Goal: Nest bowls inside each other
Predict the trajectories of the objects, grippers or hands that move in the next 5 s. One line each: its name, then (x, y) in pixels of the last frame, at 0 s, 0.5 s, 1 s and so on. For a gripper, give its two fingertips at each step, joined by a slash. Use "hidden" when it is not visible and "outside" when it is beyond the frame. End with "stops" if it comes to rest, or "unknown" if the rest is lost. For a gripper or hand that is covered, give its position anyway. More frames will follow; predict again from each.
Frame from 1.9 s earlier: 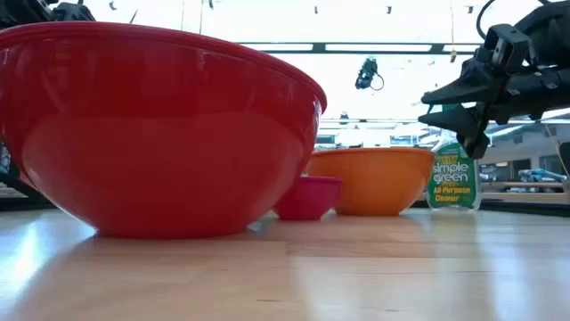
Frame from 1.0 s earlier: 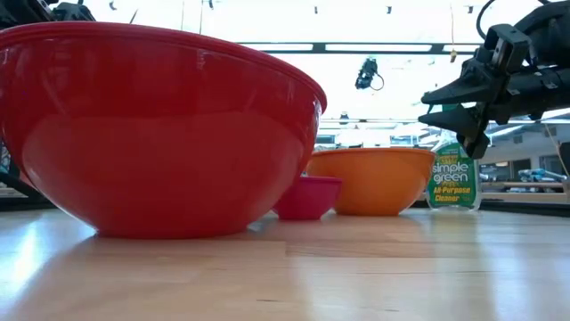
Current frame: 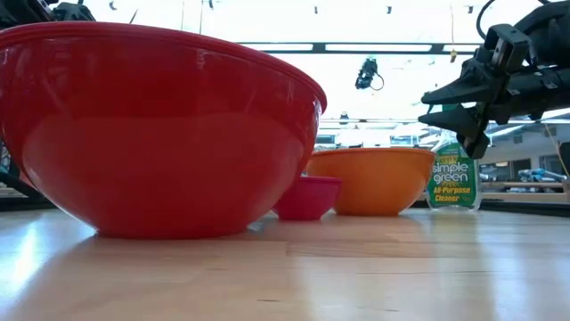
orange bowl: (370, 181) (370, 181) (370, 181) (370, 181) (370, 181) (374, 181) (379, 181) (384, 181) (379, 140) (309, 93) (238, 46)
robot's left gripper: (152, 65)/(139, 45) (152, 37)/(140, 16) outside outside (139, 25)/(131, 2) (149, 58)/(146, 32) (151, 60)/(155, 32) (161, 69)/(167, 41) (174, 70)/(181, 43) (174, 51)/(185, 25) (174, 34)/(183, 6)
robot's right gripper: (421, 103)/(418, 119) (421, 103)/(418, 119) (417, 61)/(416, 77) (397, 56)/(399, 71) (418, 134)/(432, 141) (409, 169)/(426, 177) (413, 184)/(421, 188) (410, 183)/(410, 183) (398, 159)/(399, 160) (328, 98)/(329, 100) (251, 70)/(252, 72)

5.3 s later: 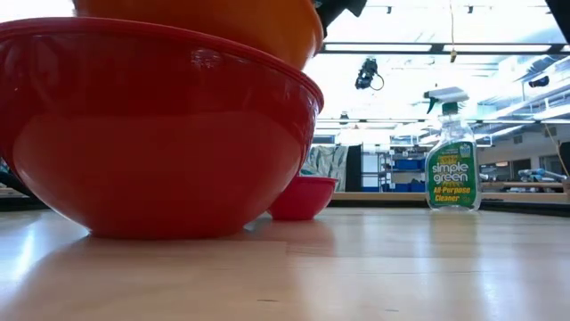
large red bowl: (155, 127) (170, 128) (185, 130) stops
robot's left gripper: (176, 30)/(183, 1) (173, 32)/outside (144, 76)/(156, 52) (107, 115)/(129, 103) (97, 151)/(119, 145) (92, 186)/(117, 178) (101, 188)/(111, 185) (108, 185)/(108, 185) (142, 136)/(142, 136) (180, 71)/(180, 71) (178, 99)/(178, 99)
robot's right gripper: (231, 84)/(233, 86) (233, 147)/(235, 148) (224, 139)/(236, 148) (248, 104)/(262, 118) (267, 87)/(278, 99) (274, 84)/(283, 95) (274, 85)/(282, 95) (277, 86)/(285, 97) (301, 78)/(308, 89) (324, 83)/(333, 94) (339, 79)/(347, 90)

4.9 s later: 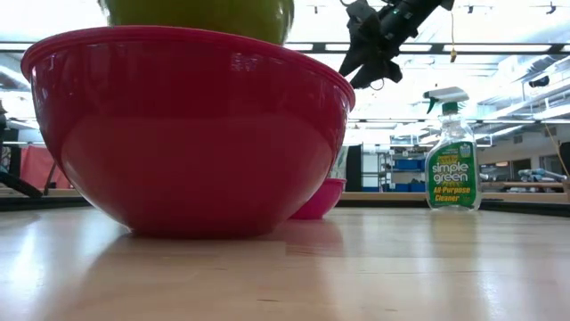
green bowl: (196, 23) (186, 62) hidden hidden hidden hidden hidden hidden hidden hidden hidden
robot's left gripper: (181, 88)/(181, 88) (163, 133)/(163, 132) (153, 148)/(172, 139) (154, 133)/(176, 119) (205, 86)/(221, 71) (217, 131)/(233, 121) (201, 154)/(219, 146) (202, 190)/(221, 184) (210, 193)/(216, 191) (219, 185)/(219, 185) (230, 132)/(230, 132)
robot's right gripper: (338, 79)/(346, 90) (338, 79)/(345, 90) (330, 68)/(337, 81) (329, 65)/(335, 79) (328, 65)/(334, 78) (326, 74)/(333, 87) (324, 71)/(330, 85) (317, 69)/(324, 83) (316, 69)/(323, 83) (316, 66)/(323, 82) (331, 76)/(338, 90)

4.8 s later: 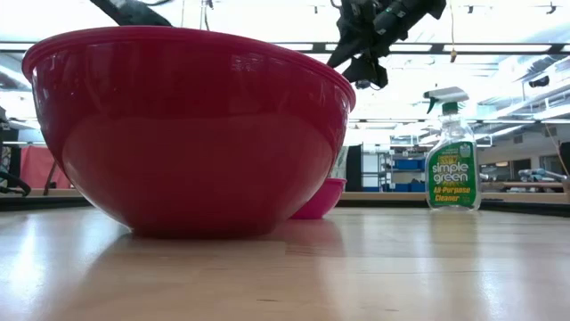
small pink bowl: (307, 198) (307, 198) (307, 198) (307, 198) (307, 198) (307, 198) (311, 197) (320, 193) (326, 188) (333, 182) (332, 134)
robot's left gripper: (227, 156)/(227, 156) (227, 112)/(227, 112) (204, 95)/(204, 95) (164, 126)/(165, 126) (175, 143)/(184, 139) (182, 120)/(209, 104) (207, 70)/(227, 51) (207, 59)/(225, 39) (209, 60)/(226, 42) (207, 71)/(223, 56) (206, 45)/(220, 28)
robot's right gripper: (325, 70)/(332, 85) (333, 91)/(340, 104) (337, 105)/(345, 117) (331, 97)/(338, 111) (330, 94)/(336, 108) (333, 124)/(340, 137) (326, 183)/(334, 188) (327, 197)/(333, 201) (326, 197)/(327, 198) (330, 194)/(331, 195) (334, 142)/(334, 143)

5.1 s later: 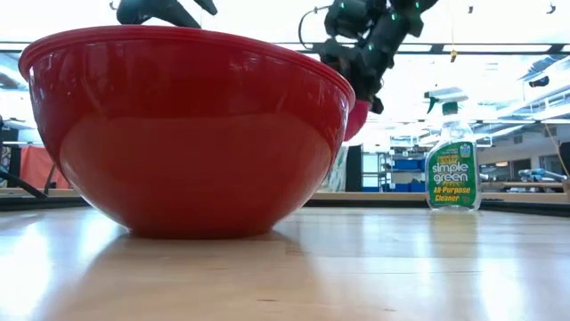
small pink bowl: (331, 119) (302, 71) hidden hidden hidden hidden hidden hidden hidden hidden hidden
robot's left gripper: (205, 38)/(217, 21) (203, 27)/(209, 13) (204, 4)/outside (204, 2)/outside outside outside outside (184, 2)/outside (165, 37)/(162, 13) (157, 70)/(154, 47) (156, 115)/(159, 95)
robot's right gripper: (331, 129)/(331, 130) (300, 92)/(300, 93) (247, 86)/(248, 88) (226, 136)/(227, 136) (230, 149)/(233, 151) (238, 118)/(250, 130) (261, 61)/(268, 75) (314, 33)/(319, 49) (364, 42)/(365, 60) (387, 87)/(388, 102) (403, 98)/(403, 113)

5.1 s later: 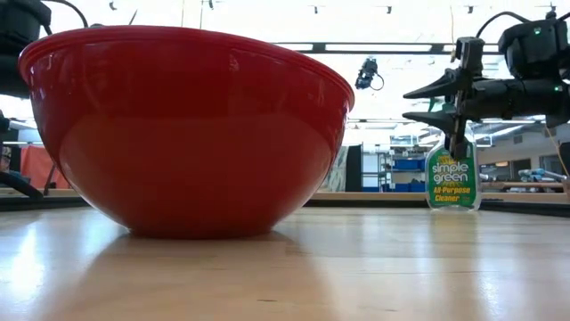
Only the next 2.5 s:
robot's right gripper: (404, 98)/(403, 114) (404, 111)/(402, 116) stops

